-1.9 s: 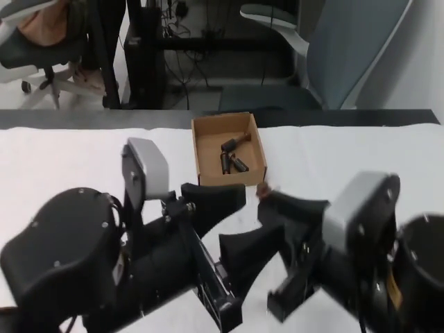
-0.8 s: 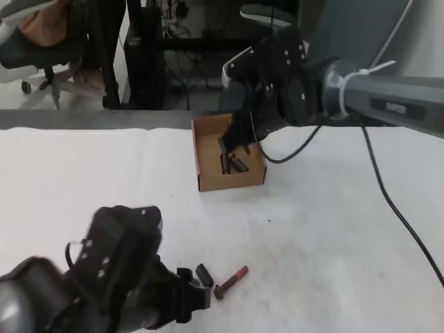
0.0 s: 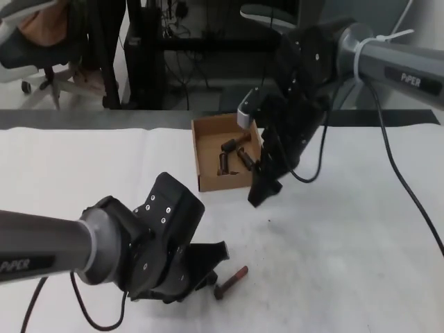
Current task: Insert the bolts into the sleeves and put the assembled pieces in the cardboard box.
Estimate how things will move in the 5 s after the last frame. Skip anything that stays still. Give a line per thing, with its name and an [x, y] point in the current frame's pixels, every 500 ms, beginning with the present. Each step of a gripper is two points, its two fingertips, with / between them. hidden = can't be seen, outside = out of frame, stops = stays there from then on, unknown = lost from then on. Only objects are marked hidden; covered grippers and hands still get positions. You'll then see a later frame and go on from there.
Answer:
black sleeve: [207, 275] [216, 265] [217, 262] [218, 261] [167, 217] [102, 162] [53, 135] [27, 148] [51, 188] [108, 229] [164, 241]
rusty bolt: [230, 283] [230, 283] [230, 283] [230, 283] [230, 283] [230, 283] [230, 283] [230, 284] [217, 244] [210, 154] [212, 125]
left gripper: [203, 277]/[214, 275] [212, 268]/[223, 264] [212, 266]/[223, 259] [213, 265]/[225, 258] [164, 215]/[176, 218] [103, 153]/[115, 167] [56, 122]/[70, 145] [32, 135]/[49, 165] [52, 176]/[70, 204] [104, 216]/[121, 239] [159, 228]/[175, 250]
right gripper: [257, 167]/[268, 142] [260, 173]/[270, 146] [257, 169]/[268, 142] [275, 118]/[279, 94] [271, 150]/[265, 133] [262, 203]/[246, 193] [252, 248]/[232, 241] [240, 279]/[228, 268] [220, 256]/[213, 243] [203, 162]/[209, 147] [201, 127]/[216, 111]

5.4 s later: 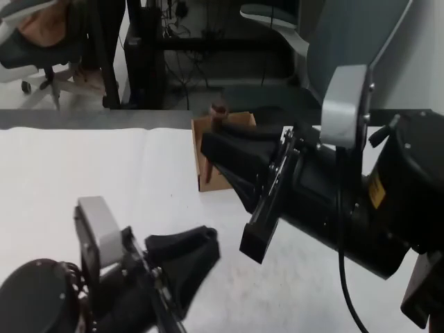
black sleeve: [209, 242] [210, 223] [209, 212] [208, 201] [203, 137] [214, 118] [213, 154] [217, 165] stops
rusty bolt: [214, 142] [213, 175] [211, 185] [208, 196] [203, 140] [214, 121] [215, 151] [221, 161] stops
left gripper: [205, 228]/[219, 253] [205, 210]/[221, 233] [204, 196]/[219, 218] [202, 183]/[218, 203] [198, 126]/[213, 135] [208, 114]/[220, 118] [200, 126]/[227, 129] outside outside [3, 240]/[11, 255] [24, 240]/[32, 251]
right gripper: [203, 144]/[221, 128] [203, 173]/[220, 157] [206, 164]/[231, 142] [210, 154]/[241, 127] [274, 153]/[307, 115] [317, 203]/[351, 162] [319, 244]/[353, 202] [382, 198]/[405, 169] outside outside [429, 262]/[436, 251]

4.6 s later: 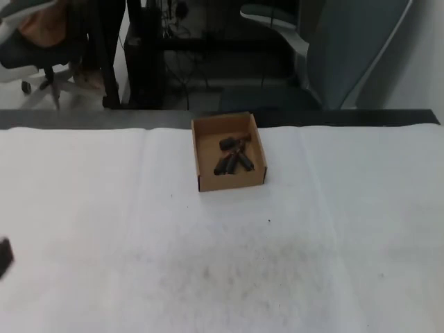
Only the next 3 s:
left gripper: [3, 240]/[11, 255] [29, 240]/[37, 250] [33, 245]/[41, 255] [36, 249]/[44, 260] [39, 253]/[47, 264] stops

